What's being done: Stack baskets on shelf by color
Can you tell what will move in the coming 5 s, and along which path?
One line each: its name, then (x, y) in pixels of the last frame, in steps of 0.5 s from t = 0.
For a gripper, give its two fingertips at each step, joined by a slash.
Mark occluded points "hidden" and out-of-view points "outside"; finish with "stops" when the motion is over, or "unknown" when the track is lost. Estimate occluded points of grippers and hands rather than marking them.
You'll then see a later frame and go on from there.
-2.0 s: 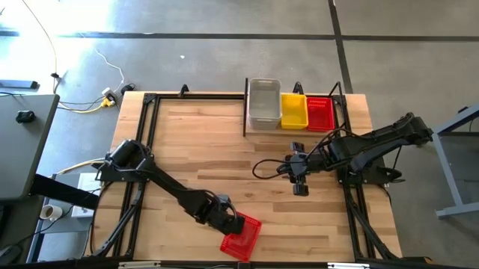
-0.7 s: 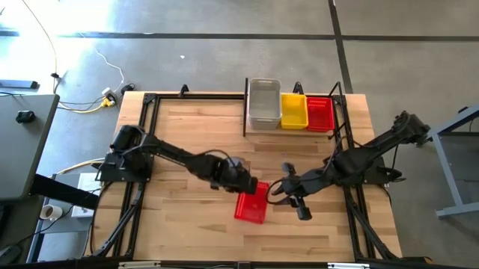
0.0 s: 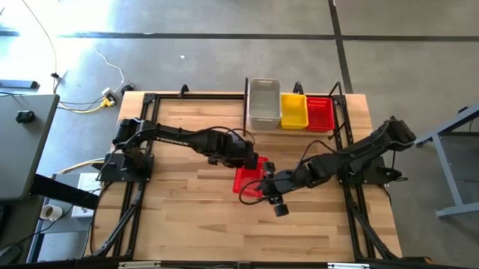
red plastic basket: (251, 176) (251, 173) (254, 170) (260, 170) (270, 165) (284, 154) (308, 121) (323, 103) (322, 106) stops
robot's left gripper: (241, 163)/(241, 163) (241, 160)/(241, 160) (244, 158)/(245, 158) (243, 161)/(247, 163) (243, 150)/(246, 153) (238, 137)/(240, 141) (237, 130)/(239, 133) (235, 123)/(237, 126) stops
robot's right gripper: (257, 199)/(255, 192) (253, 197)/(252, 190) (256, 186)/(256, 185) (259, 188)/(259, 188) (270, 188)/(270, 188) (285, 172)/(285, 172) (308, 139)/(308, 139) (324, 123)/(324, 123) stops

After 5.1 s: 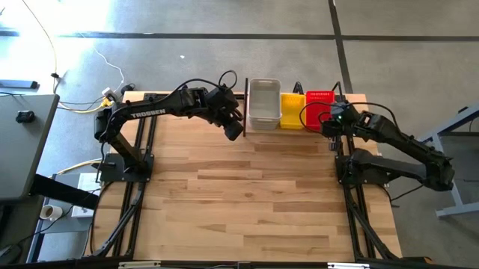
robot's left gripper: (235, 123)/(238, 126) (235, 123)/(238, 126) (235, 123)/(238, 126) (235, 123)/(238, 126) (236, 123)/(238, 126) (236, 123)/(238, 126) (231, 121)/(233, 125) (219, 139)/(220, 143) (204, 148)/(203, 152) (200, 154)/(199, 157) (200, 155)/(199, 159)
robot's right gripper: (323, 126)/(323, 126) (321, 127)/(321, 127) (322, 127)/(322, 124) (320, 130)/(322, 125) (316, 137)/(318, 132) (318, 136)/(320, 131) (313, 128)/(316, 125) (289, 122)/(291, 119) (283, 128)/(284, 124) (303, 120)/(303, 116) (320, 124)/(321, 120)

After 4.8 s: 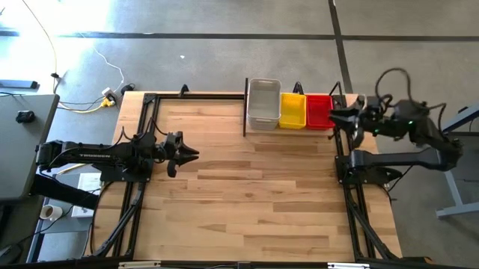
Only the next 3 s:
robot's right gripper: (325, 116)/(326, 111) (308, 135)/(309, 131) (299, 145)/(300, 141) (297, 148)/(298, 144) stops

